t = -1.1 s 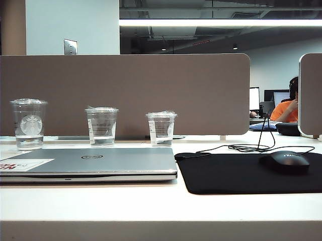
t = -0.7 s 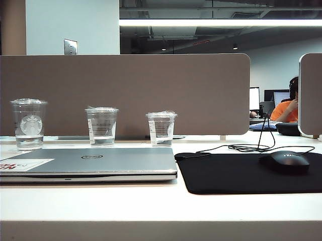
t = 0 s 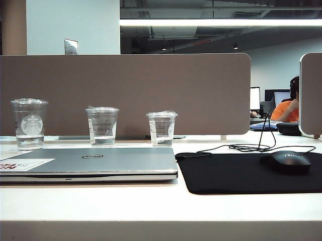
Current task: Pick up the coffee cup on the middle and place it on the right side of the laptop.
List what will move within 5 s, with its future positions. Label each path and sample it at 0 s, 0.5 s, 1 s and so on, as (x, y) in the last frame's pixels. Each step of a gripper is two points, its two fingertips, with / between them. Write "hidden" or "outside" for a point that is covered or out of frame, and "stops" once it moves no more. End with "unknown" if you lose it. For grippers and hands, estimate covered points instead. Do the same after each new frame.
medium clear plastic lidded cup: (102, 127) (102, 127) (102, 127) (102, 127) (102, 127) (104, 109) (124, 72) (183, 44) (213, 85) (214, 119) (214, 135)
robot's left gripper: outside (32, 38)/(64, 31) (63, 110)/(91, 108) (87, 129)/(111, 128) (90, 131)/(111, 130) (95, 130)/(113, 129) (116, 67)/(133, 62) (181, 56)/(203, 46) (200, 111)/(228, 105) (198, 127)/(237, 121) (192, 145)/(230, 142)
robot's right gripper: outside outside outside (232, 7)/(232, 7) (232, 9)/(232, 9) (233, 11)/(233, 11) outside outside outside outside outside

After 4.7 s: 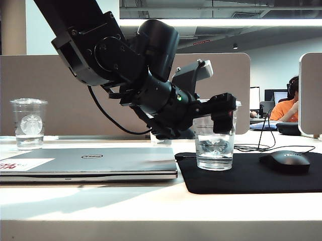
robot's left gripper: (197, 136)/(234, 132) (184, 138)/(222, 135) (160, 27)/(160, 27) outside outside (8, 52)/(8, 51) (8, 87)/(9, 87) outside outside outside outside

